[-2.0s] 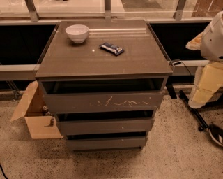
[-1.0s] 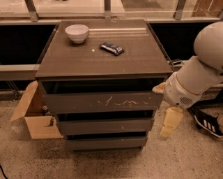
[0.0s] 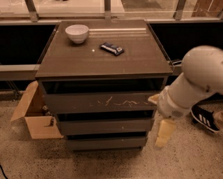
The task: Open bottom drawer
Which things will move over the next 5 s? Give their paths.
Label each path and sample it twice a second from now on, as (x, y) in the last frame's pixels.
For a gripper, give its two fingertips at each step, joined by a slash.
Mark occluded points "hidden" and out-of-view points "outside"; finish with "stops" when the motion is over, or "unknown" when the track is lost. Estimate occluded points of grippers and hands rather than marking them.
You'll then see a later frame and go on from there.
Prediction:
robot gripper with yellow fingers: (148, 100)/(157, 148) (141, 116)/(150, 162) (133, 128)/(143, 170) (133, 132)/(142, 173) (133, 136)/(141, 175) (130, 142)/(139, 178) (128, 144)/(137, 178) (126, 144)/(136, 176) (127, 142)/(136, 172) (128, 139)/(135, 168) (129, 137)/(135, 165)

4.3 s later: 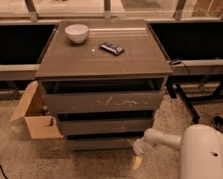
gray bottom drawer: (106, 143) (106, 143) (106, 143) (106, 143) (106, 143) (106, 143) (106, 145) (106, 148) stops
robot gripper with yellow fingers: (127, 140)/(134, 169) (128, 138)/(135, 166) (130, 135)/(135, 163) (131, 133)/(135, 160) (131, 133)/(135, 159) (130, 135)/(131, 153) (129, 140)/(129, 151) (128, 147)/(129, 153) (128, 148)/(129, 153) (128, 148)/(128, 153) (127, 142)/(130, 158)

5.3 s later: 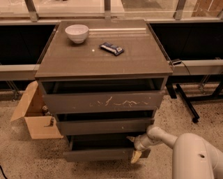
gray bottom drawer: (106, 148) (106, 148) (106, 148) (106, 148) (107, 150) (107, 151) (107, 151) stops
robot gripper with yellow fingers: (127, 137)/(132, 163) (126, 140)/(132, 166) (125, 142)/(132, 169) (124, 145)/(130, 169) (123, 151)/(125, 163) (122, 152)/(124, 162) (122, 153)/(124, 162) (122, 153)/(124, 162) (122, 153)/(124, 162) (121, 154)/(124, 165) (120, 155)/(126, 172)

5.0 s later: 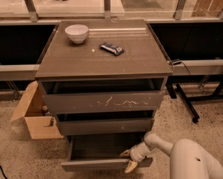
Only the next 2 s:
robot gripper with yellow fingers: (120, 155)/(126, 172) (121, 150)/(132, 178) (122, 153)/(132, 178) (123, 156)/(131, 178) (123, 161)/(128, 178)

